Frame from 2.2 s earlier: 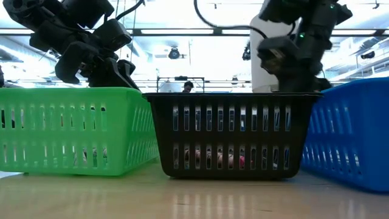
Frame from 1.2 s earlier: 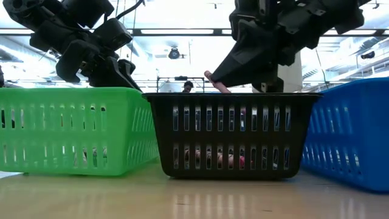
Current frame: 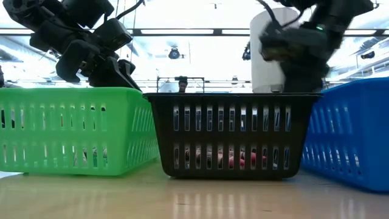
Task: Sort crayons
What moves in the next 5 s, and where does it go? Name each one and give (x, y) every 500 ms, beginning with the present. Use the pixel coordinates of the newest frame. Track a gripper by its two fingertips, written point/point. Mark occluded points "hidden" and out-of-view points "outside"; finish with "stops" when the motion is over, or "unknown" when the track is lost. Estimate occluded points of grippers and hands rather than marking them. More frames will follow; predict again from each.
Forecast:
robot's right gripper: (278, 113)/(281, 116) (353, 127)/(357, 124) (380, 136)/(388, 132) (384, 143)/outside outside (385, 152)/outside (357, 150)/(364, 149) (356, 150)/(359, 150) (318, 142)/(320, 142) (259, 113)/(261, 115) (230, 74)/(231, 77)

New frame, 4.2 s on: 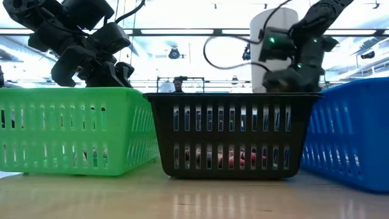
pink crayon: hidden hidden hidden (221, 80) (223, 107) (224, 134) (225, 155) stops
robot's right gripper: (293, 132)/(294, 133) (239, 92)/(240, 95) (226, 57)/(227, 61) (210, 62)/(211, 67) (201, 76)/(202, 81) (208, 78)/(211, 88) (211, 84)/(214, 89) (205, 95)/(208, 97) (211, 121)/(213, 121) (197, 137)/(198, 137) (202, 147)/(202, 146)

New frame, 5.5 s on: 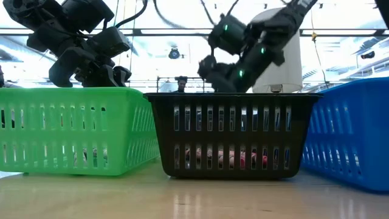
robot's left gripper: (135, 105)/(130, 105) (135, 104)/(131, 104) (142, 96)/(137, 97) (143, 94)/(139, 95) (143, 94)/(139, 95) (143, 95)/(138, 96) (142, 96)/(138, 96) (140, 98)/(136, 98) (136, 100)/(131, 100) (134, 102)/(129, 102) (134, 102)/(128, 102)
robot's right gripper: (200, 126)/(200, 127) (236, 74)/(237, 75) (352, 65)/(353, 68) outside outside outside outside outside outside outside outside

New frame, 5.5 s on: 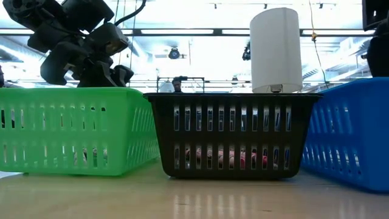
pink crayon: (237, 161) (237, 161) (237, 161) (222, 160) (213, 159) stops
pink crayon: (225, 155) (225, 155) (225, 155) (210, 155) (199, 155) stops
green basket: (74, 131) (74, 131) (74, 131) (66, 131) (61, 131) stops
black basket: (232, 135) (232, 135) (232, 135) (216, 135) (206, 134) stops
blue basket: (351, 134) (351, 134) (351, 134) (345, 132) (340, 131) stops
robot's right gripper: outside outside outside outside (365, 131)/(366, 131) (373, 142)/(375, 137) (380, 139)/(375, 136) (384, 145)/(377, 143) outside/(385, 152) (353, 149)/(351, 149) (312, 142)/(311, 142)

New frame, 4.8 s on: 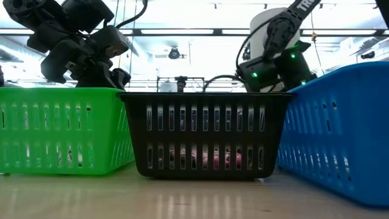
pink crayon: hidden hidden hidden (298, 73) (269, 51) (203, 64) (189, 110) (204, 135) (216, 155) stops
robot's left gripper: (131, 105)/(126, 105) (131, 105)/(126, 104) (131, 105)/(126, 104) (131, 106)/(126, 105) (131, 106)/(126, 105) (130, 106)/(125, 105) (130, 107)/(124, 106) (131, 106)/(125, 106) (141, 102)/(136, 103) (147, 94)/(144, 94) (148, 93)/(144, 94)
robot's right gripper: (327, 147)/(325, 147) (299, 129)/(298, 129) (290, 107)/(289, 107) (296, 70)/(297, 71) (256, 28)/(256, 31) (192, 54)/(192, 58) (183, 95)/(184, 100) (197, 83)/(198, 89) (214, 101)/(215, 102) (232, 136)/(233, 135) (229, 139)/(230, 138)

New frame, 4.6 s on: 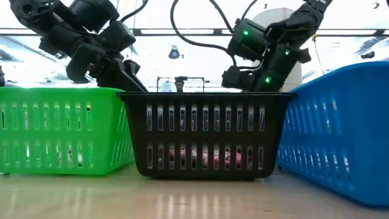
robot's right gripper: (232, 137)/(233, 136) (230, 141)/(232, 139) (234, 144)/(234, 143) (217, 122)/(217, 122) (197, 68)/(197, 69) (189, 40)/(189, 42) (178, 85)/(178, 87) (185, 98)/(188, 102) (211, 99)/(214, 101) (243, 133)/(247, 131) (249, 143)/(252, 141)

